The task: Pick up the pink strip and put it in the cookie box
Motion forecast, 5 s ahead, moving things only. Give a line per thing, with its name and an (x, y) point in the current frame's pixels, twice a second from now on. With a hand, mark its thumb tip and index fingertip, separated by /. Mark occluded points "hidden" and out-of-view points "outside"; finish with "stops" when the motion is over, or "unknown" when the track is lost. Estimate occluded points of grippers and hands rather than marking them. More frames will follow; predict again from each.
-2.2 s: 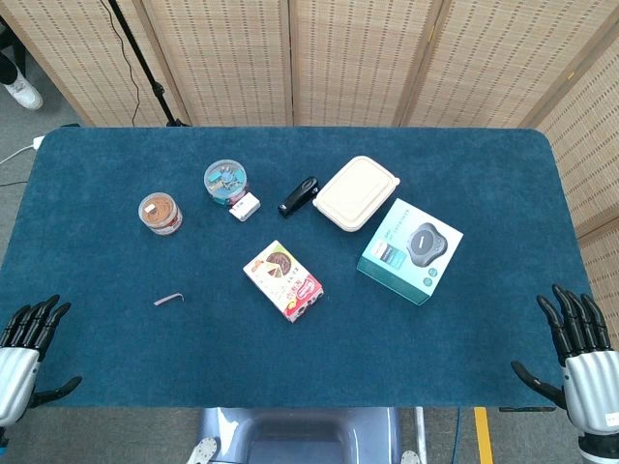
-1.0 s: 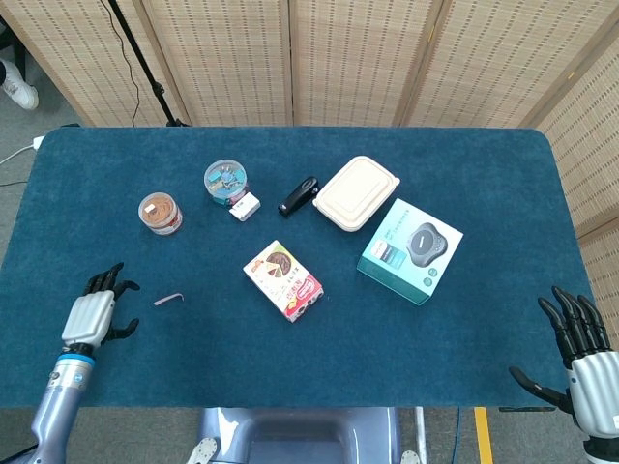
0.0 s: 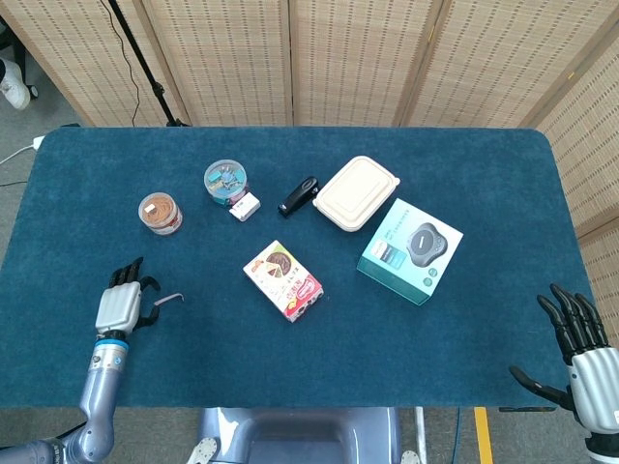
pink strip: (169, 299) (169, 298) (168, 298) (168, 302) (191, 287) (237, 277) (254, 274) hidden hidden hidden (276, 274)
left robot hand: (157, 307)/(159, 289) (159, 304)/(160, 295) (161, 303)/(161, 295) (161, 302)/(162, 297) (182, 285)/(186, 280) (228, 274)/(232, 268) (253, 271)/(257, 265) (270, 272)/(275, 266) (278, 271)/(289, 243) (234, 268)/(245, 216) (153, 273)/(154, 209)
right robot hand: (511, 367)/(538, 296) (510, 366)/(537, 295) (509, 366)/(536, 295) (510, 366)/(536, 295) (511, 367)/(539, 294) (513, 365)/(542, 292) (514, 363)/(542, 289) (515, 362)/(544, 287) (512, 363)/(540, 289) (502, 362)/(519, 290) (482, 356)/(480, 289)

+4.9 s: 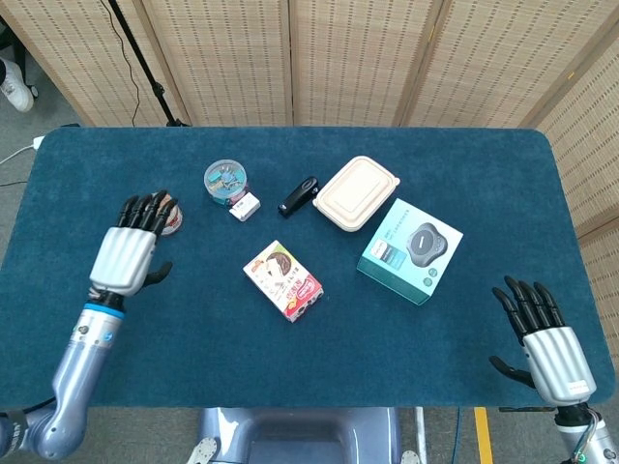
left robot hand: (171, 264)/(176, 200) (107, 298)/(95, 232) (90, 309)/(74, 241) (90, 312)/(74, 243) (92, 313)/(77, 245) stops
right robot hand: (490, 358)/(493, 289) (422, 340)/(414, 290) (330, 313)/(325, 283) (286, 292)/(280, 265) (275, 274)/(270, 247) (266, 269)/(261, 243) (264, 272)/(259, 247) (266, 277)/(261, 253) (269, 281)/(264, 256) (266, 281)/(261, 256) (260, 277)/(255, 252)

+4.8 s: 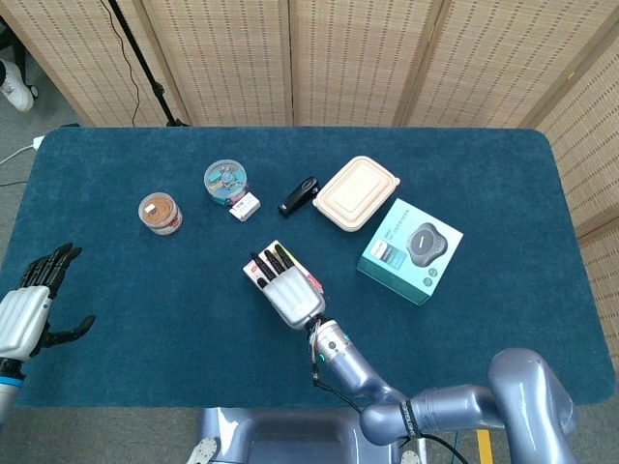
right robot hand: (258, 279)/(252, 254) (263, 274)/(258, 249) (267, 273)/(262, 248) (275, 275)/(270, 249) (279, 277)/(273, 250) (282, 279)/(276, 252) (281, 281)/(274, 254) stops

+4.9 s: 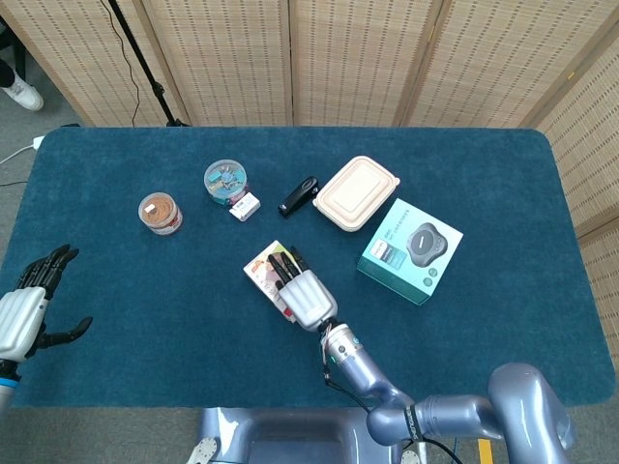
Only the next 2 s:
left robot hand: (92, 318)/(78, 250) (91, 318)/(77, 250) (90, 317)/(76, 249) (88, 324)/(75, 256) (86, 330)/(73, 262)
right robot hand: (277, 282)/(269, 256) (283, 275)/(277, 247) (272, 289)/(263, 263) (309, 288)/(291, 258) (339, 287)/(313, 254)

